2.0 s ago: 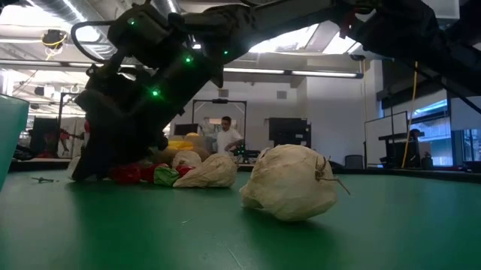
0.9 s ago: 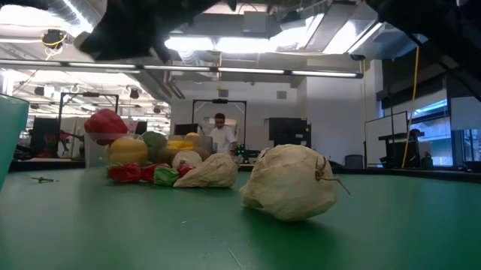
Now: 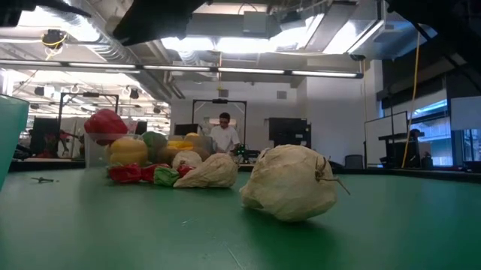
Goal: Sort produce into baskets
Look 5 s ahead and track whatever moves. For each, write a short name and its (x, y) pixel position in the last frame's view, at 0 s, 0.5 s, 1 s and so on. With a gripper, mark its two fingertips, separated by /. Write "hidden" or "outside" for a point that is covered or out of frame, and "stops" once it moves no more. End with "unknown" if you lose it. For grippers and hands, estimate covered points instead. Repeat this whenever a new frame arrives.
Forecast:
robot's left gripper: (92, 15)/outside (93, 30)/outside (77, 18)/outside outside (89, 6)/outside (107, 9)/outside (114, 5)/outside (120, 6)/outside stops
robot's right gripper: (116, 26)/(122, 33) (117, 18)/(123, 25) (105, 1)/(111, 10) outside/(106, 4) (110, 7)/(116, 14) outside outside outside outside outside outside/(114, 9)

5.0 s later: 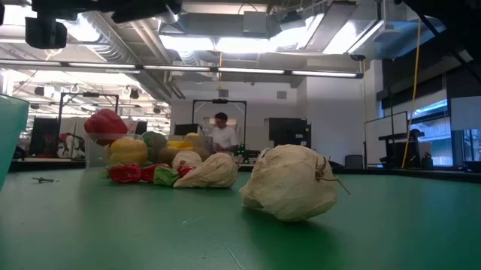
robot's left gripper: (121, 7)/outside outside outside outside outside outside outside (2, 13)/outside (28, 16)/outside (63, 27)/outside (86, 28)/outside
robot's right gripper: outside/(114, 9) (142, 40)/(150, 49) (145, 42)/(153, 51) (145, 42)/(154, 52) (114, 64)/(137, 76) (98, 132)/(126, 131) (104, 162)/(132, 161) (109, 172)/(123, 172) (110, 136)/(115, 138) (52, 56)/(59, 62) outside

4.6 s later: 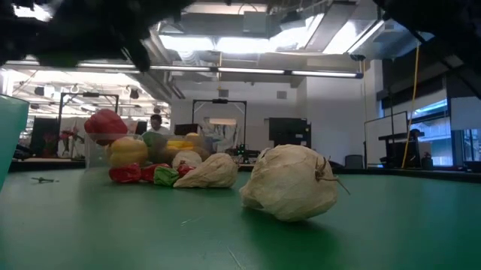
small round garlic bulb: (187, 164) (187, 164) (187, 164) (187, 164) (187, 164) (187, 164) (191, 164) (197, 164) stops
robot's left gripper: (68, 30)/outside (89, 29)/outside (88, 38)/outside (87, 40)/outside (87, 42)/(89, 1) (86, 45)/(88, 5) (88, 48)/(90, 9) stops
robot's right gripper: (28, 36)/(37, 44) outside outside outside (103, 94)/(121, 102) (113, 142)/(131, 141) (113, 158)/(131, 157) (119, 174)/(133, 172) (121, 163)/(123, 163) (43, 36)/(51, 43) outside

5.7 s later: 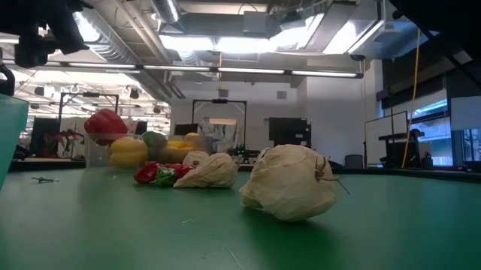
small red pepper: (179, 173) (179, 173) (180, 172) (184, 172) (188, 172) stops
wrinkled green pepper: (166, 176) (166, 176) (167, 176) (173, 176) (179, 176) (183, 176) stops
small round garlic bulb: (197, 164) (197, 164) (198, 164) (201, 164) (204, 164) stops
robot's right gripper: outside outside (124, 89)/(133, 97) (133, 154)/(142, 155) (140, 170)/(150, 168) (139, 161)/(144, 161) (33, 9)/(45, 21) outside outside outside/(23, 5) (138, 107)/(157, 112)

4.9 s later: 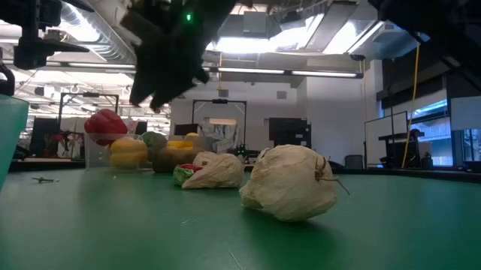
small round garlic bulb: (207, 164) (214, 165) (219, 165) stops
robot's right gripper: (130, 92)/(150, 99) (170, 172)/(185, 168) (171, 180)/(186, 178) (161, 152)/(165, 153) (74, 27)/(80, 34) outside outside outside outside/(55, 5) (172, 102)/(188, 104) (204, 86)/(218, 87)

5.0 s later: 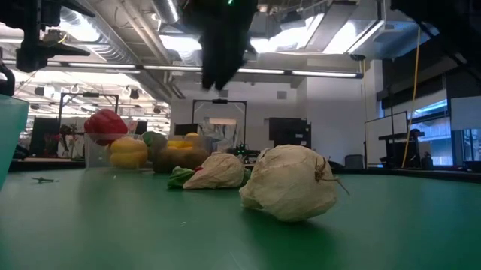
small round garlic bulb: (219, 165) (219, 165) (219, 165) (219, 165) (218, 165) (215, 165) (211, 166) (206, 165) (198, 165) (193, 164) (193, 164)
robot's right gripper: (204, 86)/(218, 87) (275, 8)/(283, 15) (272, 64)/(286, 78) (242, 110)/(262, 119) (230, 136)/(253, 144) (229, 160)/(252, 164) (233, 177)/(253, 180) (232, 169)/(237, 170) (160, 52)/(166, 56) outside outside

